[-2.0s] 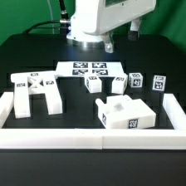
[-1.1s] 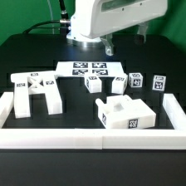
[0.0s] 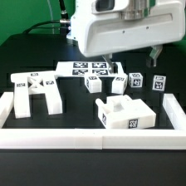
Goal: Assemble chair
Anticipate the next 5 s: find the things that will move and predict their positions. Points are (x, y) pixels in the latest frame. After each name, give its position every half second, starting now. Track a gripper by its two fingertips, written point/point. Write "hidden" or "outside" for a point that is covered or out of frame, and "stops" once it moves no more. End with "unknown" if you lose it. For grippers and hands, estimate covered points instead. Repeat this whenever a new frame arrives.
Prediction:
white chair seat: (126, 113) (126, 113) (126, 113) (123, 113) (120, 114) (118, 114) (118, 114) (131, 117) (147, 120) stops
gripper: (117, 72)/(147, 67) (121, 98)/(151, 92) (123, 110)/(152, 104) (123, 115)/(151, 108) (131, 112)/(142, 109) (135, 111)/(137, 110) (136, 111)/(137, 110) (149, 115)/(151, 114) (166, 117)/(168, 117) (166, 118)/(168, 118) (143, 117)/(171, 114)

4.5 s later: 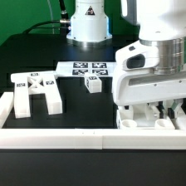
gripper: (166, 118)/(168, 118) (143, 117)/(171, 114) (137, 96)/(168, 92) (137, 97)/(168, 93) (121, 84)/(150, 82) (116, 84)/(146, 82) (108, 78)/(136, 78) (107, 76)/(134, 76) (100, 73)/(126, 74) (102, 73)/(128, 74) (103, 76)/(130, 76)

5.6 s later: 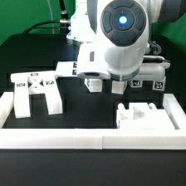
white chair leg: (120, 83) (120, 83) (120, 83) (120, 83) (119, 83) (119, 83) (122, 68) (125, 64) (128, 64) (130, 69) (134, 69)
gripper: (106, 80)/(132, 80) (108, 79)/(134, 79) (108, 80)/(134, 80) (108, 84)/(133, 84) (113, 85)/(127, 85) (114, 85)/(125, 85) (116, 67)/(128, 67) (117, 70)/(129, 70) (121, 65)/(134, 64) (122, 68)/(135, 67) (125, 66)/(140, 65)

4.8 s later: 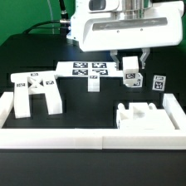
white chair leg: (130, 71) (139, 66) (142, 72) (154, 80) (165, 85) (170, 89) (172, 92) (172, 95) (171, 101) (170, 104) (170, 105)
gripper: (123, 69)/(137, 68) (130, 63)/(145, 62) (133, 69)/(148, 67) (142, 74)/(158, 73) (160, 81)/(175, 79) (160, 80)/(176, 79) (165, 86)/(180, 85) (165, 90)/(180, 89) (163, 98)/(178, 97) (162, 101)/(176, 99) (163, 102)/(178, 101)

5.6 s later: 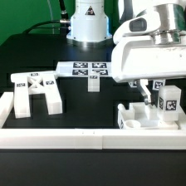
white chair seat: (147, 120) (147, 120) (147, 120) (147, 120) (147, 120) (148, 120) (149, 120) (151, 118) stops
white chair leg: (169, 105) (169, 105) (169, 105) (169, 105) (169, 105) (170, 105) (171, 105) (172, 105) (173, 105) stops
gripper: (155, 103)/outside (153, 91)/(184, 89) (154, 93)/outside (156, 94)/outside (153, 97)/(184, 91) (161, 96)/(180, 92) (163, 95)/(179, 93) (165, 93)/(181, 94) (168, 92)/(181, 96) (164, 90)/outside (158, 90)/outside

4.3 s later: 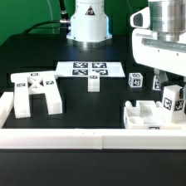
gripper: (168, 91)/(183, 96) (159, 90)/outside (156, 92)/outside (158, 95)/outside (163, 96)/(184, 92) (166, 95)/(180, 93) (165, 95)/(181, 95) (167, 94)/(182, 97) (165, 94)/outside (159, 94)/outside (158, 96)/outside

